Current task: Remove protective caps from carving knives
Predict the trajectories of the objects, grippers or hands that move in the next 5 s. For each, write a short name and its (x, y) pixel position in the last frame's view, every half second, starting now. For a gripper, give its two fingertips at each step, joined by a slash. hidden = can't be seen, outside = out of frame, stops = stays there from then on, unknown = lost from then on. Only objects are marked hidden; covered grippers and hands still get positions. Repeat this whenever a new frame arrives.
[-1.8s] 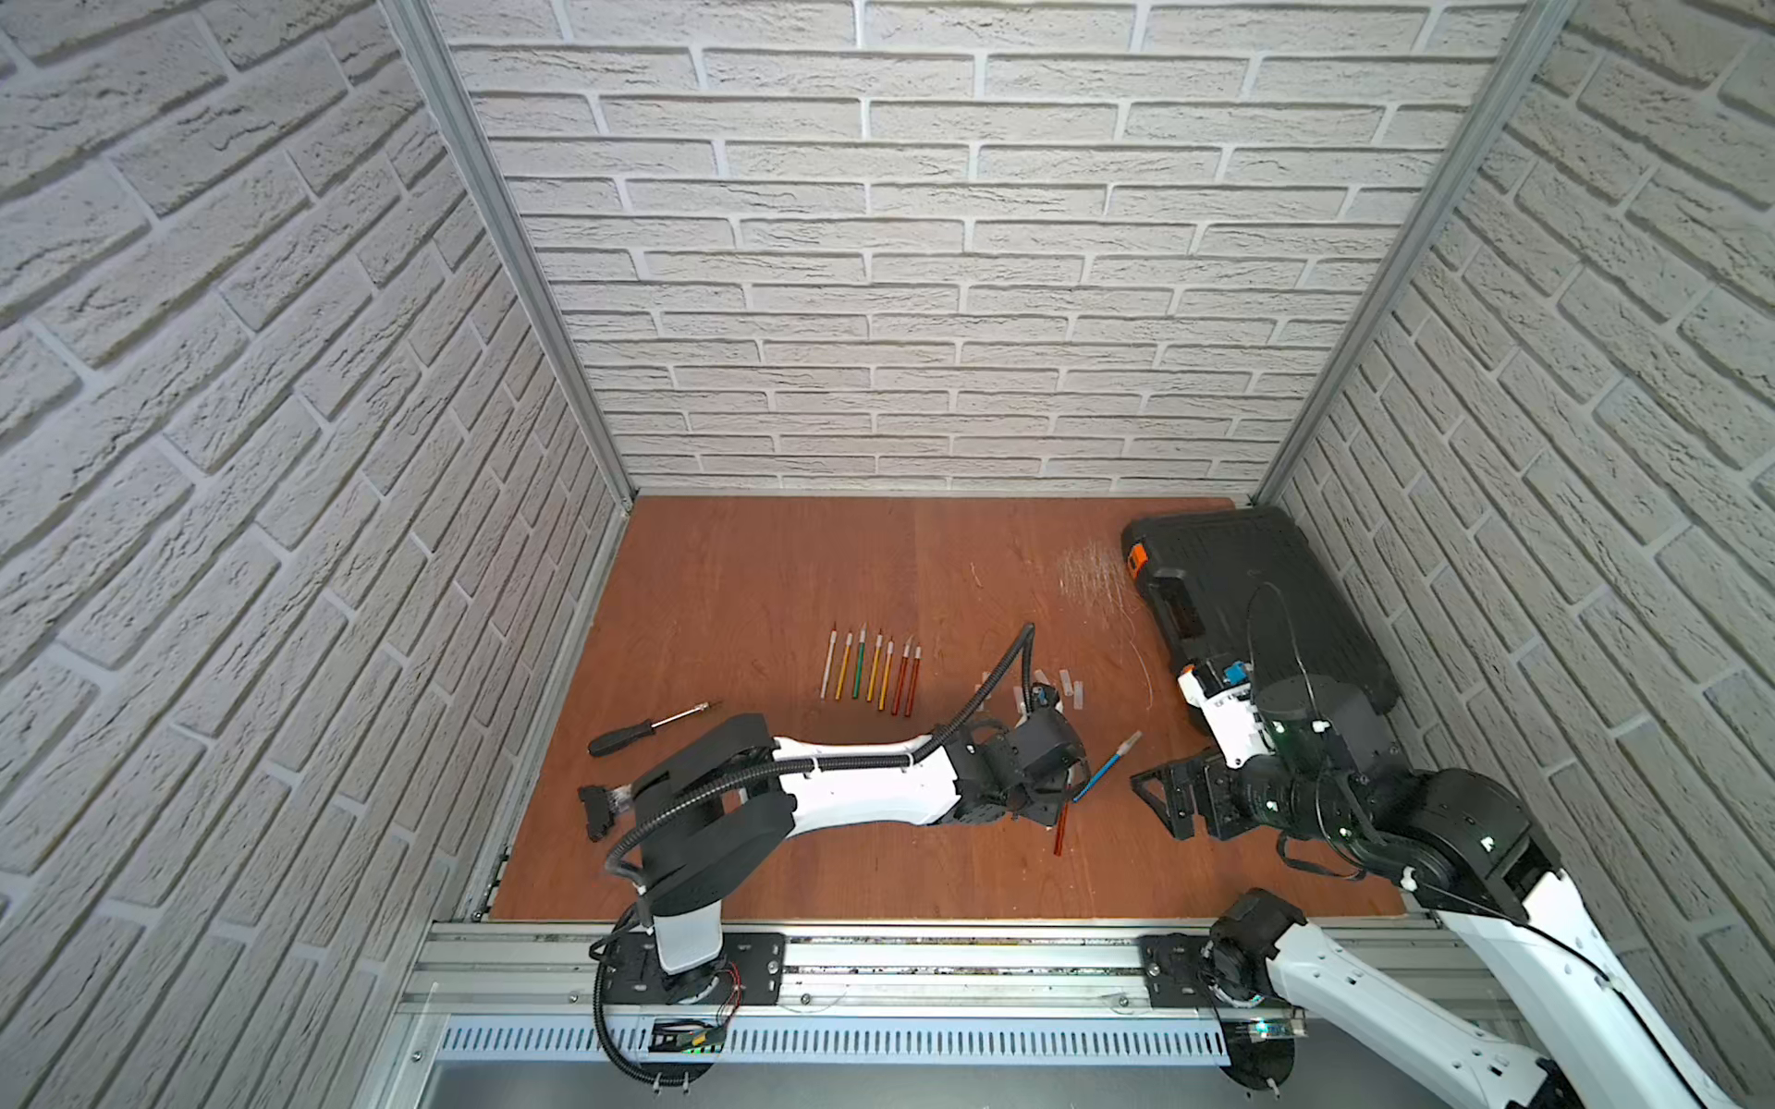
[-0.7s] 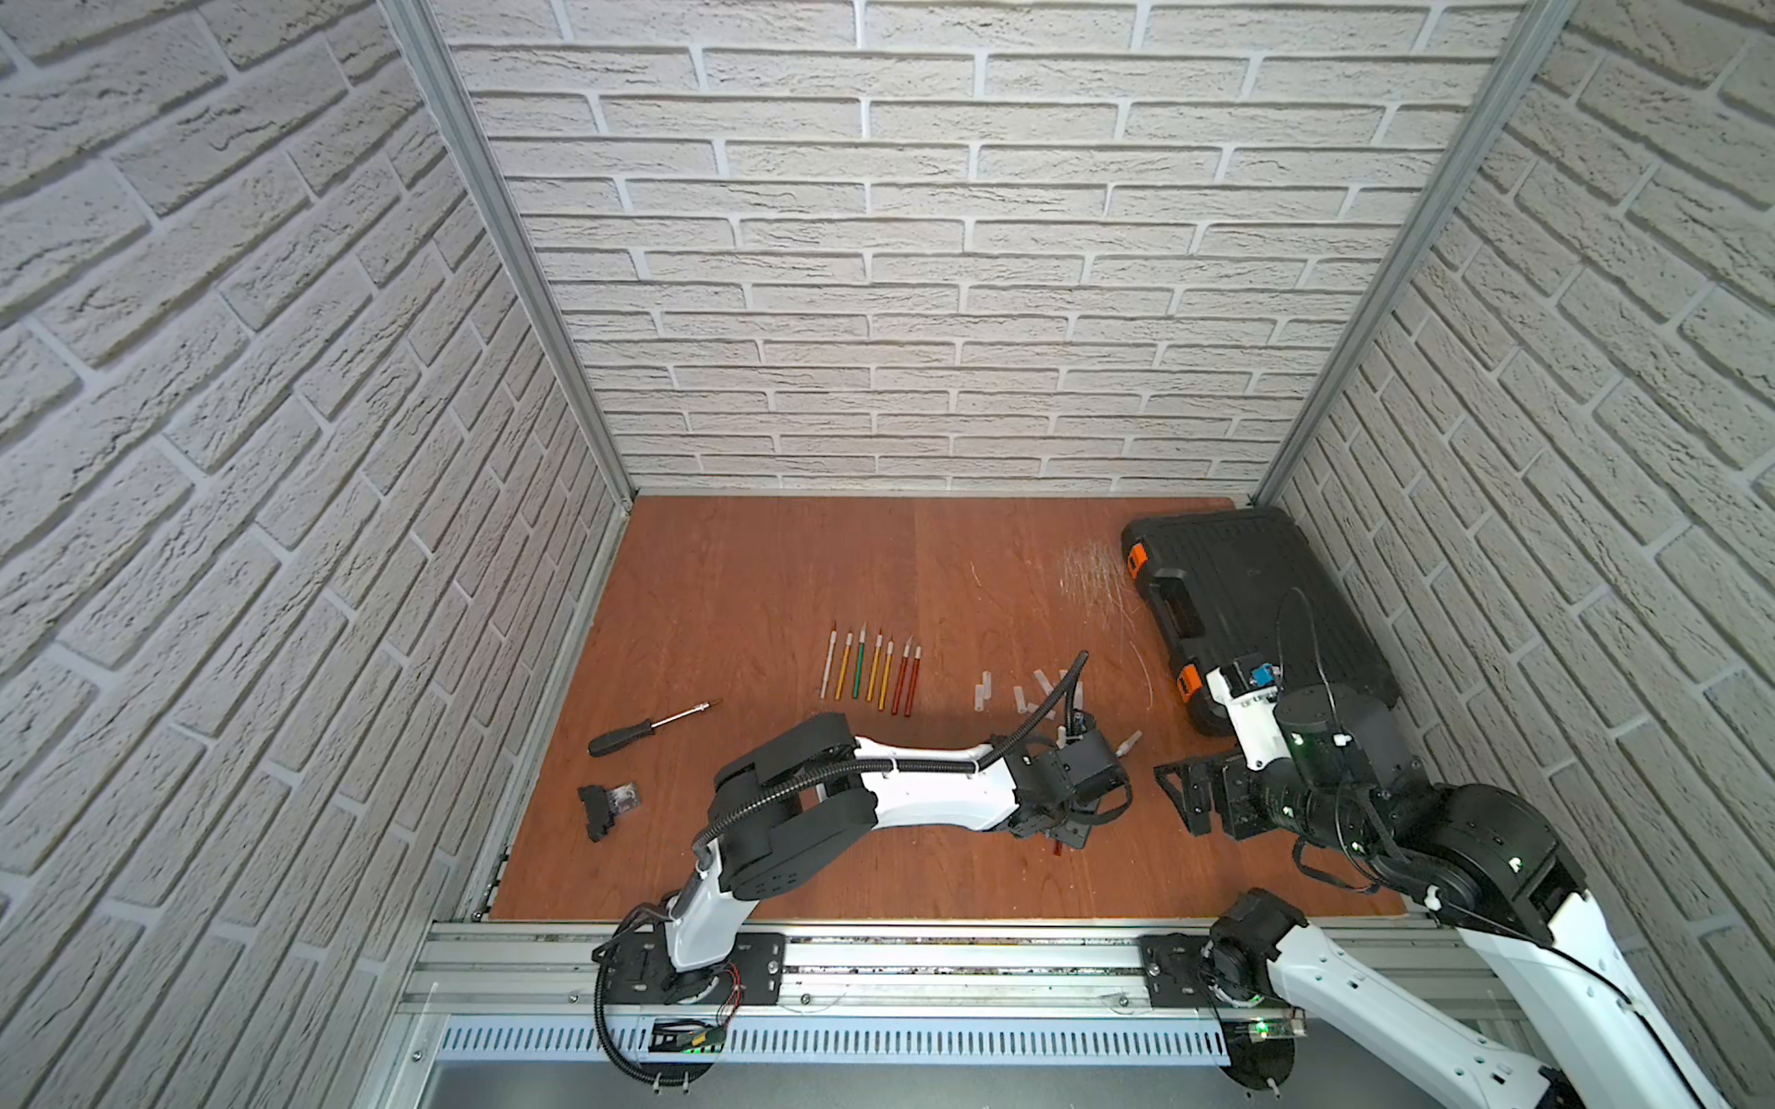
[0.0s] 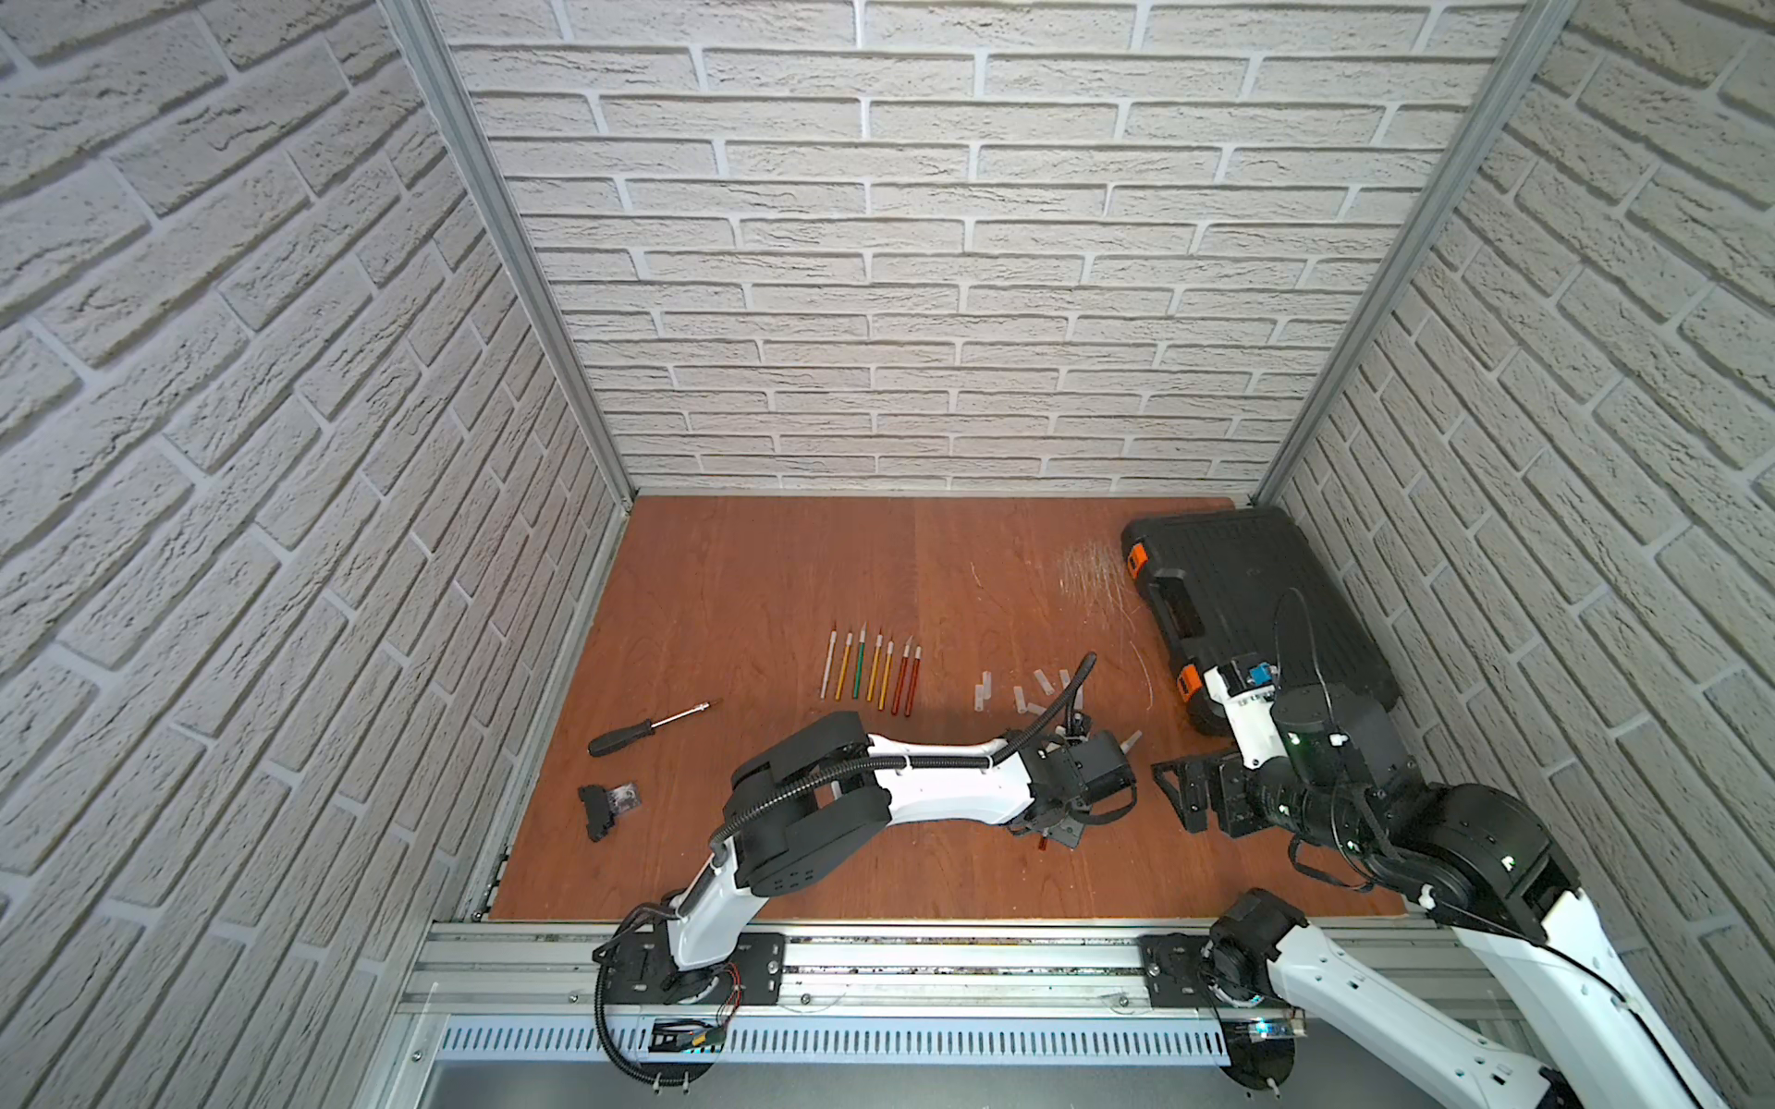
red carving knife: (1057, 812) (1040, 810) (1017, 805) (990, 802) (998, 790) (1012, 783) (1025, 779) (1030, 778) (1033, 775) stops
clear protective cap: hidden hidden hidden hidden (1012, 746) (1021, 742) (1030, 737) (1033, 734) (1036, 730) stops
robot's left gripper: (1045, 806)/(1057, 813) (1012, 800)/(1023, 807) (998, 792)/(1003, 795) (976, 799)/(981, 802) (997, 793)/(1002, 794) (1017, 774)/(1022, 775) (1027, 772)/(1031, 772) (1029, 772)/(1034, 773) (1032, 770)/(1037, 771) stops
robot's right gripper: (1155, 769)/(1231, 749) (1151, 766)/(1227, 748) (1149, 761)/(1225, 744) (1120, 745)/(1190, 744) (1057, 732)/(1101, 738) (1030, 719)/(1056, 726) (1014, 716)/(1037, 721) (1013, 715)/(1028, 719) (1019, 712)/(1026, 714) (1024, 705)/(1031, 706) (1025, 693)/(1032, 695)

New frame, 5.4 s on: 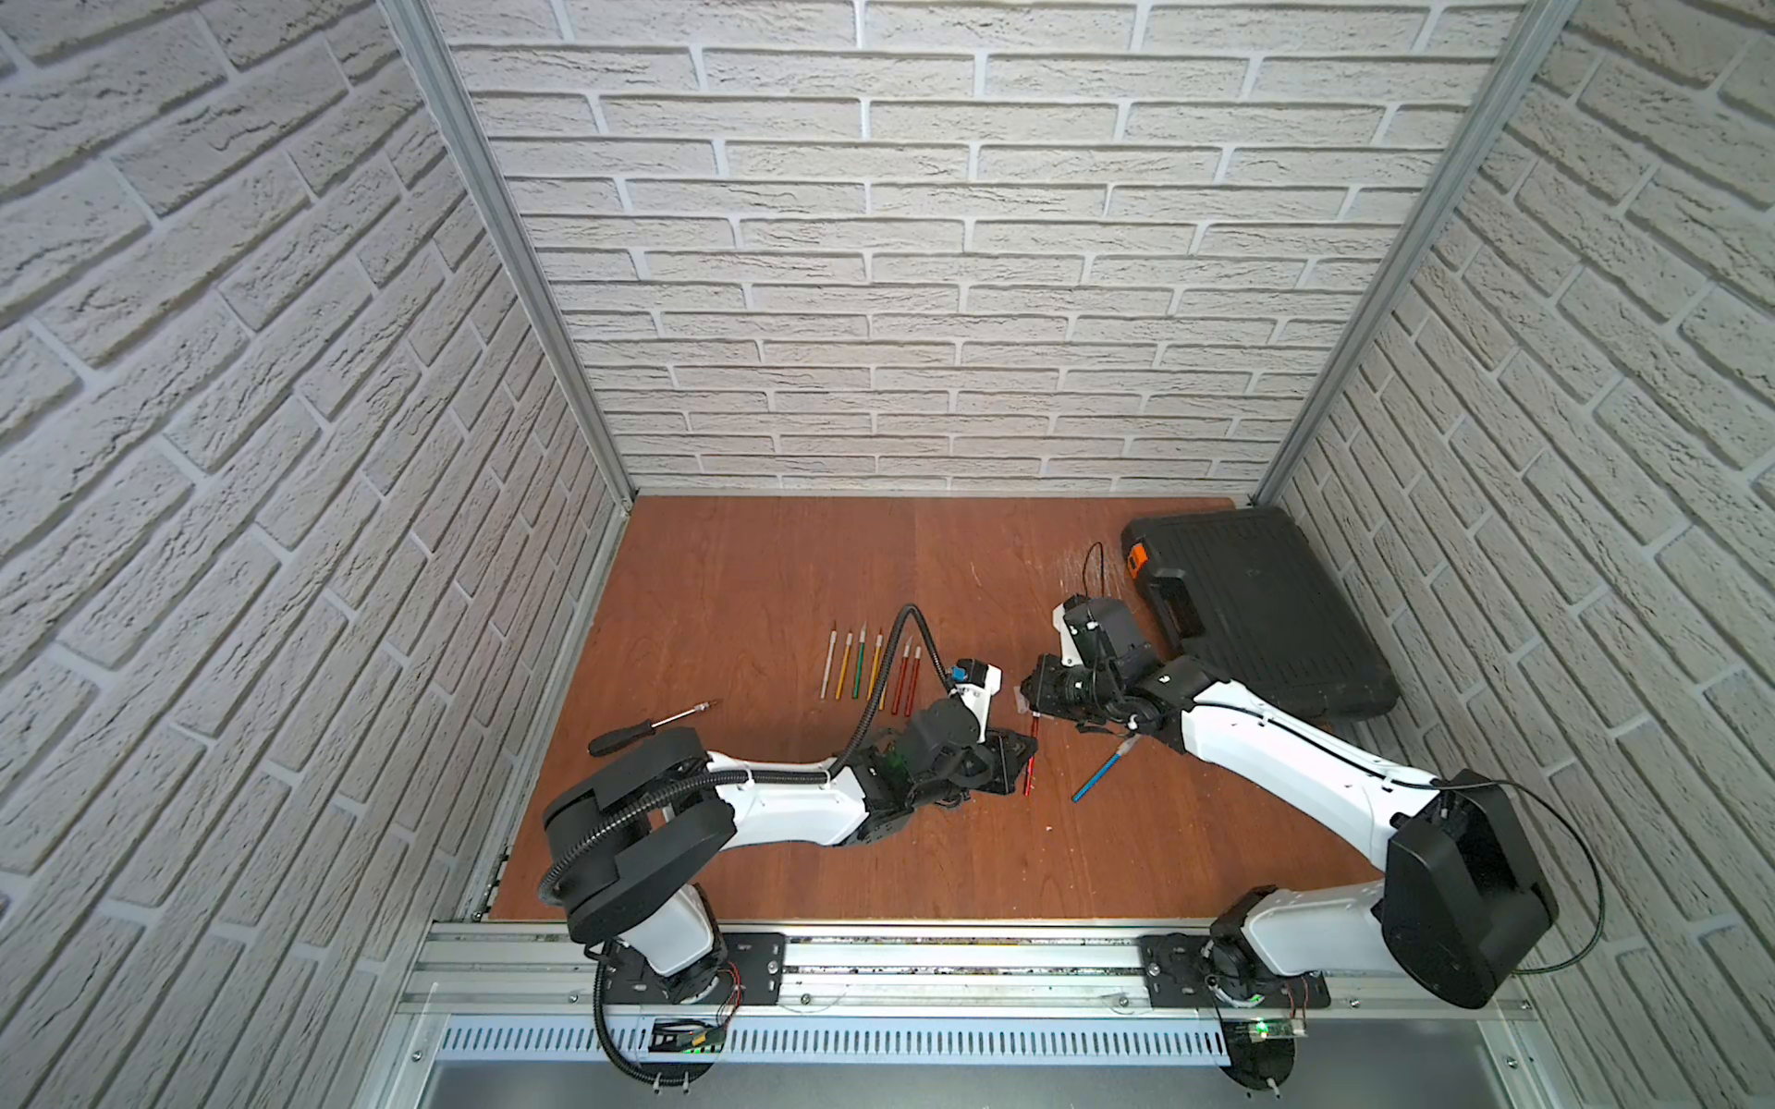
red carving knife: (1029, 754) (1038, 770) (1046, 786) (1046, 791) (1036, 781) stops
clear protective cap: (1034, 707) (1046, 721) (1058, 735) (1057, 740) (1046, 731) stops
robot's left gripper: (1033, 750)/(1038, 750) (1035, 746)/(1040, 746) (1037, 742)/(1041, 743) (1050, 790)/(1054, 790) (1035, 772)/(1039, 772) stops
robot's right gripper: (1025, 685)/(1032, 687) (1028, 681)/(1034, 683) (1029, 675)/(1036, 677) (1047, 617)/(1050, 618) (1027, 647)/(1045, 652) (1024, 682)/(1038, 687) (1020, 693)/(1032, 697) stops

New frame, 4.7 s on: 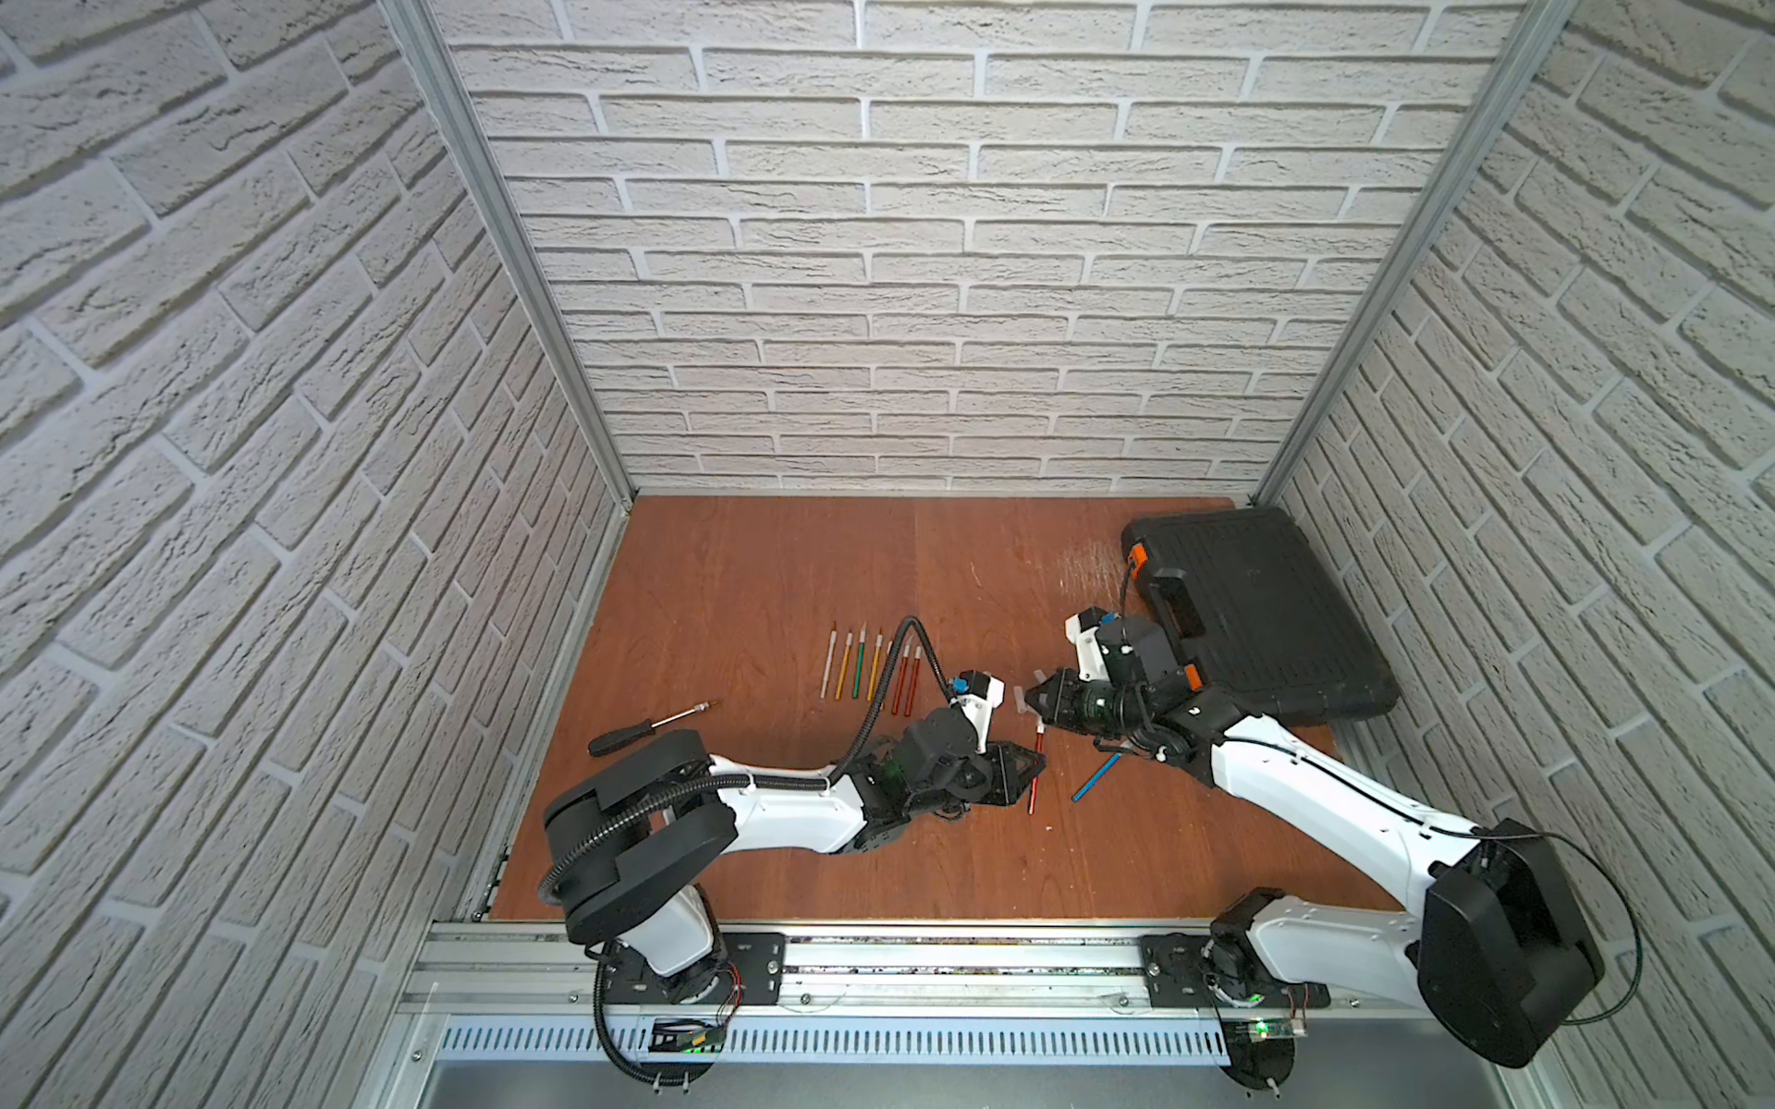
robot's right gripper: (1026, 697)/(1030, 699) (1024, 697)/(1033, 700) (1021, 701)/(1031, 704) (1021, 703)/(1028, 705) (1021, 700)/(1028, 702) (1018, 691)/(1025, 693) (1019, 684)/(1025, 687) (1034, 642)/(1035, 642) (1021, 663)/(1035, 668) (1013, 693)/(1023, 697) (1013, 694)/(1017, 695)

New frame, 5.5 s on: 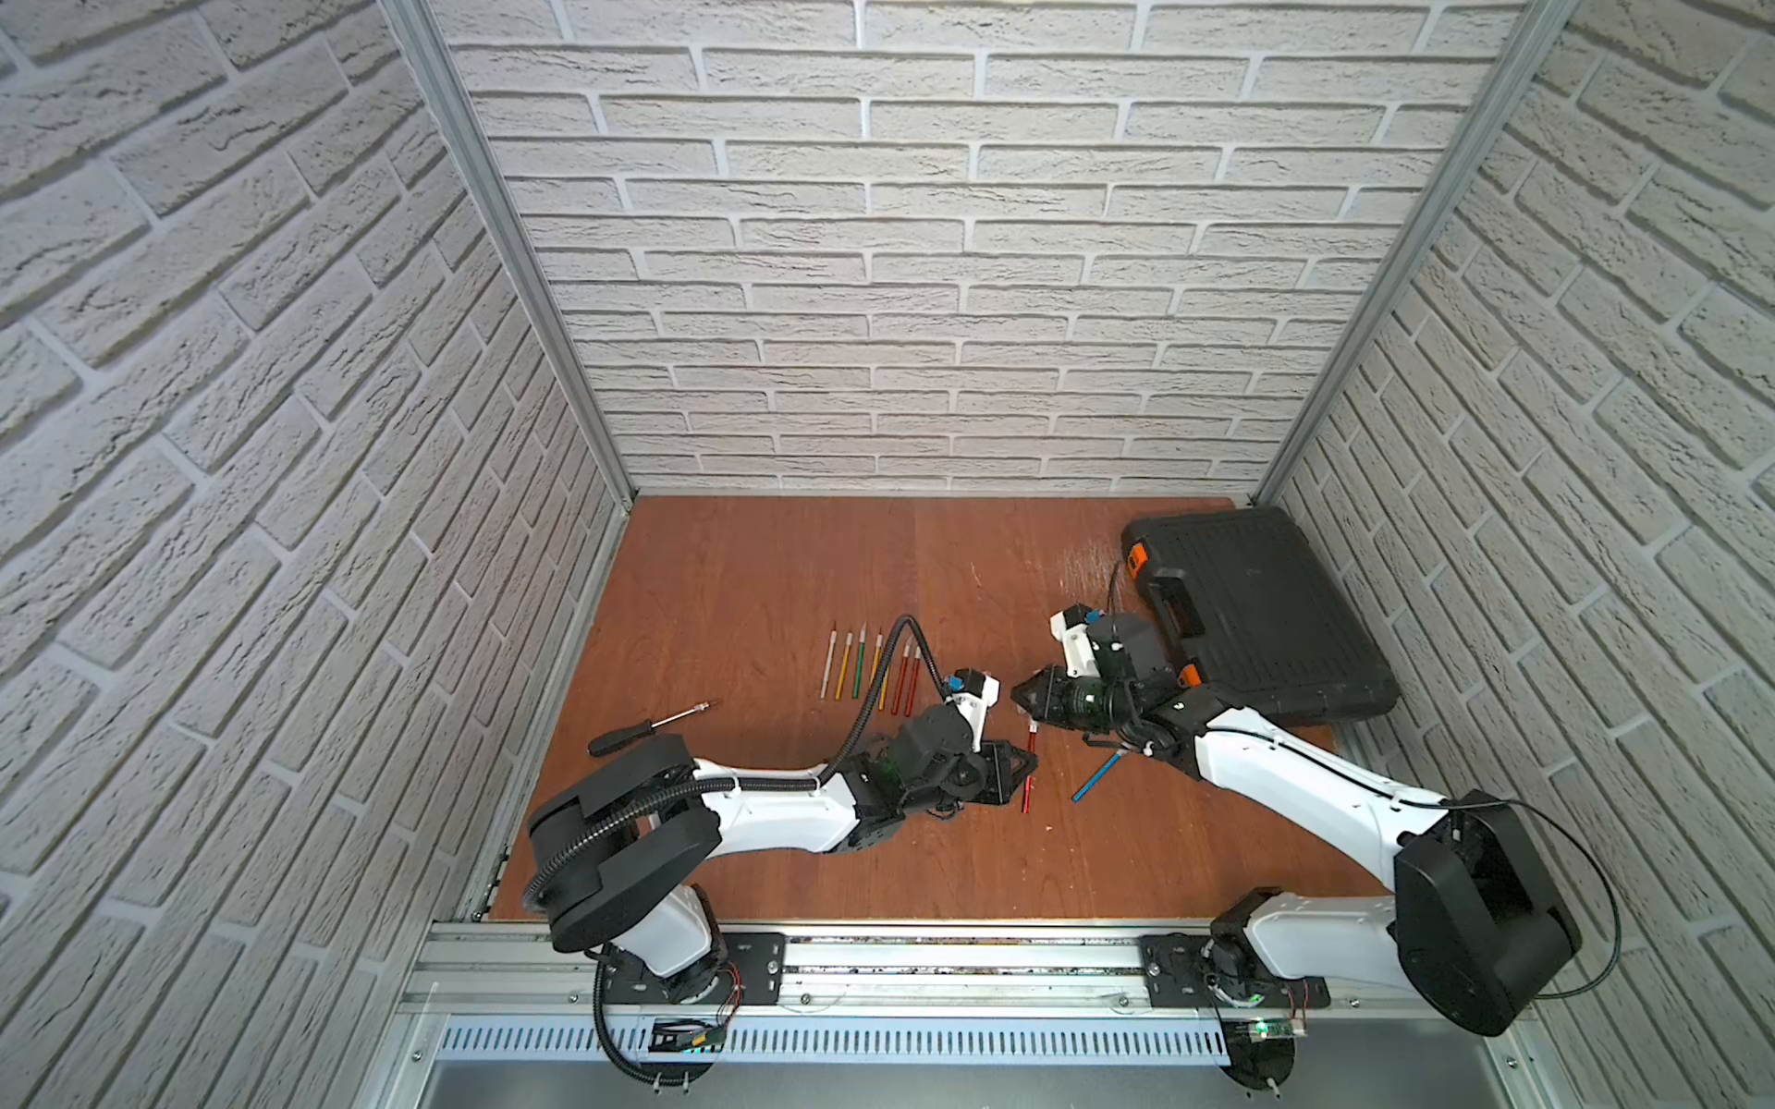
robot's right gripper: (1011, 694)/(1016, 696) (1007, 700)/(1013, 702) (1009, 697)/(1015, 698) (1010, 683)/(1017, 685) (1013, 680)/(1019, 681) (1015, 676)/(1021, 678) (1018, 674)/(1023, 676) (1022, 671)/(1028, 673) (1022, 669)/(1028, 672) (1049, 622)/(1052, 623) (1030, 656)/(1049, 663)

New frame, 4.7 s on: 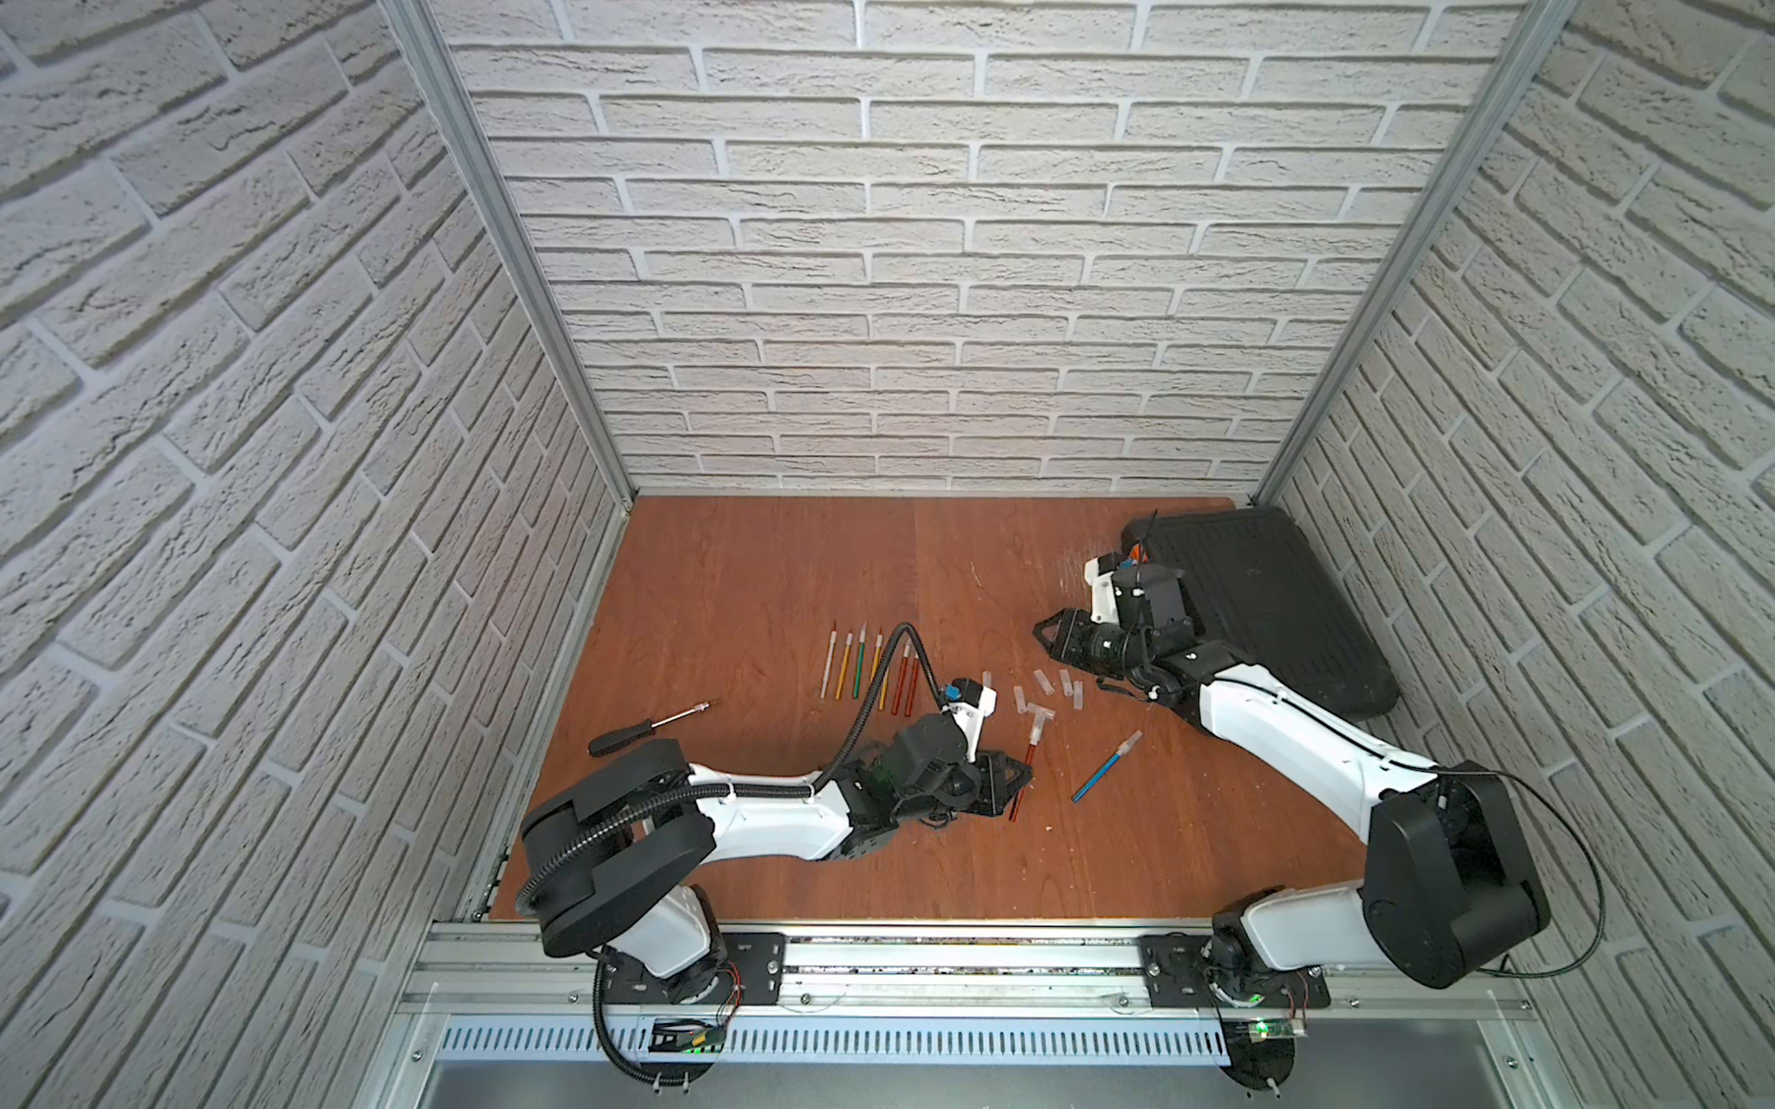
red carving knife: (1023, 776) (1015, 762) (1015, 760) (1015, 756) (1015, 753) (1017, 756) (1024, 775) (992, 754) (976, 754) stops
clear protective cap: (1034, 729) (1023, 713) (1023, 713) (1023, 709) (1023, 706) (1027, 695) (1045, 657) (1042, 691) (1034, 696) stops
robot's left gripper: (1026, 773)/(1030, 773) (1018, 756)/(1022, 756) (1017, 755)/(1022, 755) (1017, 756)/(1022, 756) (1020, 752)/(1024, 753) (1025, 762)/(1030, 762) (1027, 771)/(1032, 771) (995, 753)/(999, 754) (976, 751)/(981, 751) stops
robot's right gripper: (1035, 629)/(1053, 637) (1026, 681)/(1043, 687) (1023, 700)/(1028, 702) (1021, 696)/(1024, 697) (1024, 688)/(1027, 690) (1036, 666)/(1039, 667) (1041, 638)/(1044, 640) (1036, 686)/(1043, 688) (1028, 688)/(1043, 691) (1016, 688)/(1034, 689) (1013, 688)/(1038, 688)

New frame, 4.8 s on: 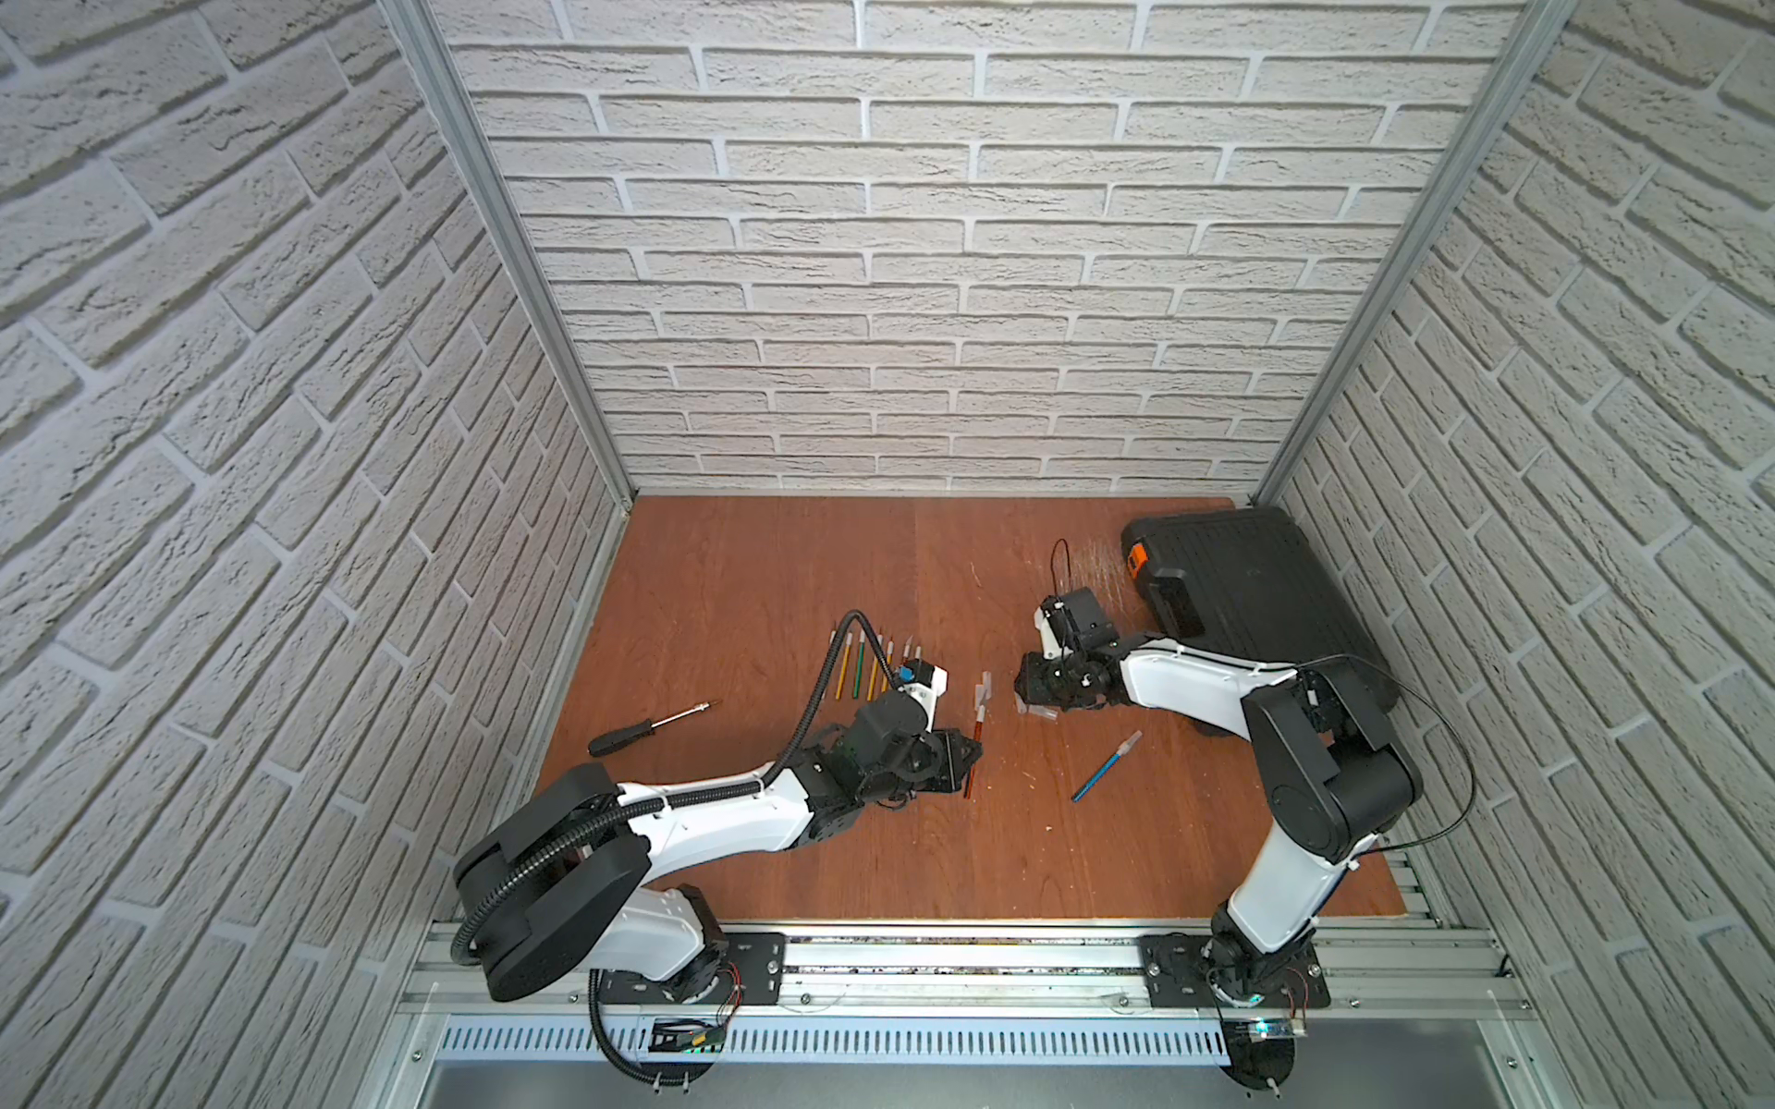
red carving knife: (973, 751) (958, 743) (943, 717) (932, 690) (926, 685) stops
robot's left gripper: (975, 750)/(979, 750) (972, 750)/(977, 750) (944, 713)/(950, 713) (932, 692)/(938, 692) (926, 687)/(931, 688) (923, 684)/(933, 686) (926, 681)/(939, 684) (1005, 704)/(1020, 711) (1076, 733)/(1092, 746) (1092, 751)/(1106, 763) (1092, 772)/(1103, 783)
robot's right gripper: (1015, 686)/(1038, 688) (1011, 689)/(1037, 689) (1031, 681)/(1060, 680) (1057, 719)/(1095, 716) (1063, 742)/(1106, 739) (1068, 745)/(1112, 744) (1080, 752)/(1124, 753) (1122, 758)/(1171, 757) (1182, 785)/(1238, 781) stops

